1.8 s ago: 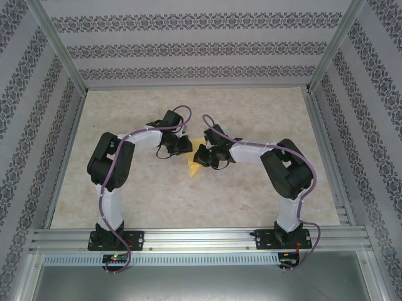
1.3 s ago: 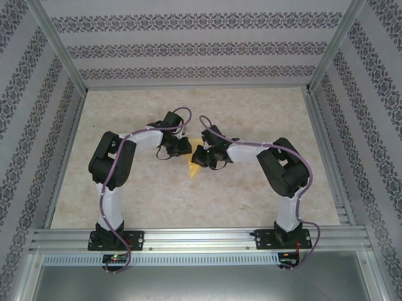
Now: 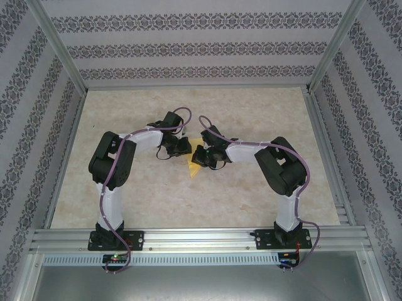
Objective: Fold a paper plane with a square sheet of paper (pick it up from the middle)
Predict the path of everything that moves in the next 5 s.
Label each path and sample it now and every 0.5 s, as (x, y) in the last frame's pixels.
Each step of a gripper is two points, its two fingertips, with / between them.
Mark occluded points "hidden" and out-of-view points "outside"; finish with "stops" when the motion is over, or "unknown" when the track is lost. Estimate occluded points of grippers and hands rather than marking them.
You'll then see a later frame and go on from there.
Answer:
robot's left gripper: (187, 154)/(189, 153) (187, 154)/(189, 153) (181, 147)/(185, 146) (172, 148)/(176, 146) (176, 150)/(179, 149) (189, 158)/(189, 158) (189, 162)/(189, 162) stops
robot's right gripper: (193, 162)/(194, 162) (193, 162)/(194, 163) (191, 161)/(195, 163) (189, 159)/(195, 163) (192, 162)/(194, 163) (194, 163)/(194, 163) (194, 163)/(194, 163) (194, 163)/(194, 163) (198, 160)/(198, 160) (201, 162)/(201, 162) (210, 155)/(210, 155)

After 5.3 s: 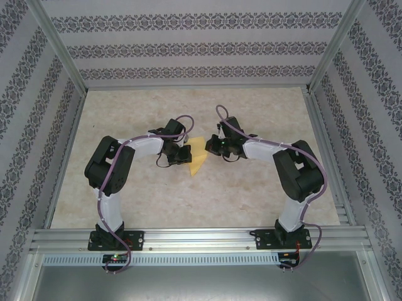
robot's right gripper: (206, 149)/(206, 149) (201, 156)/(202, 156) (206, 149)/(206, 149) (194, 166)/(194, 166) (193, 169)/(193, 169) (194, 170)/(194, 170) (191, 176)/(191, 176) (192, 171)/(192, 171) (195, 170)/(195, 170) (197, 162)/(198, 162) (198, 164)/(198, 164)

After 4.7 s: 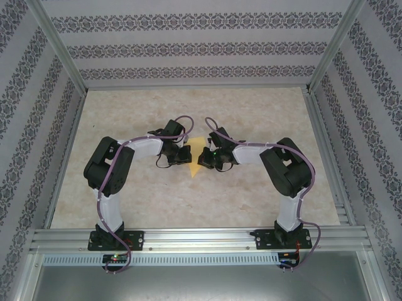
robot's left gripper: (189, 163)/(189, 162) (187, 164)/(188, 164) (191, 175)/(191, 174) (191, 175)/(191, 175) (191, 175)/(191, 175) (190, 176)/(190, 176) (190, 176)/(190, 176) (185, 181)/(185, 181) (192, 163)/(192, 163) (189, 160)/(189, 160) (188, 160)/(188, 160)
robot's right gripper: (199, 164)/(199, 164) (197, 164)/(197, 164) (197, 165)/(197, 165) (195, 166)/(195, 166) (193, 169)/(194, 169) (201, 161)/(201, 161) (205, 155)/(205, 155) (206, 154)/(206, 154) (205, 149)/(209, 151) (206, 151)/(211, 155) (199, 152)/(204, 155)

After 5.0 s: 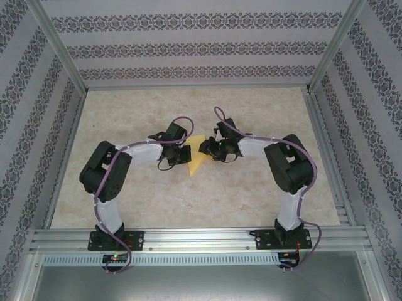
yellow folded paper: (197, 152) (197, 151) (200, 149) (201, 151) (202, 155) (202, 156) stops
robot's left gripper: (188, 160)/(188, 160) (187, 161)/(188, 160) (180, 155)/(189, 154) (176, 153)/(187, 154) (183, 162)/(193, 166) (191, 160)/(198, 167) (194, 163)/(199, 169) (194, 163)/(197, 167) (194, 164)/(198, 170) (194, 166)/(196, 168) (195, 167)/(196, 167)
robot's right gripper: (200, 152)/(204, 155) (198, 152)/(199, 153) (205, 150)/(205, 150) (203, 145)/(203, 145) (205, 154)/(205, 154) (203, 156)/(204, 157) (201, 156)/(203, 158) (204, 153)/(207, 158) (203, 152)/(204, 155) (206, 148)/(211, 155) (206, 152)/(212, 156)

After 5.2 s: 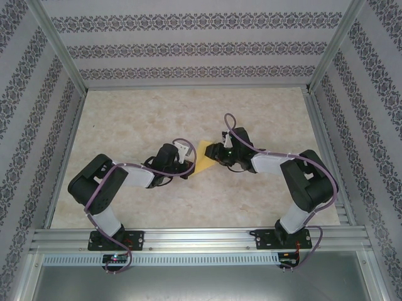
robot's left gripper: (194, 166)/(195, 166) (194, 166)/(194, 166) (194, 167)/(194, 167) (189, 165)/(195, 166) (185, 158)/(191, 158) (190, 164)/(194, 164) (197, 160)/(199, 160) (197, 165)/(199, 165) (195, 165)/(197, 165) (195, 165)/(197, 165) (194, 160)/(195, 159)

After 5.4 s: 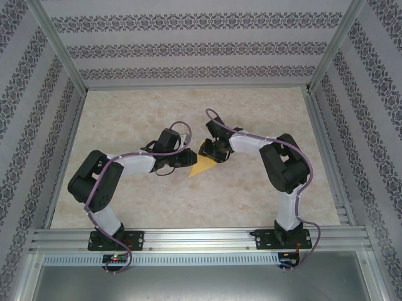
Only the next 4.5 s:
robot's right gripper: (203, 156)/(210, 159) (202, 155)/(210, 159) (202, 156)/(210, 159) (202, 156)/(210, 159) (202, 156)/(210, 159) (203, 153)/(210, 157) (202, 149)/(202, 149) (196, 155)/(196, 155) (204, 152)/(204, 152) (199, 161)/(199, 161)

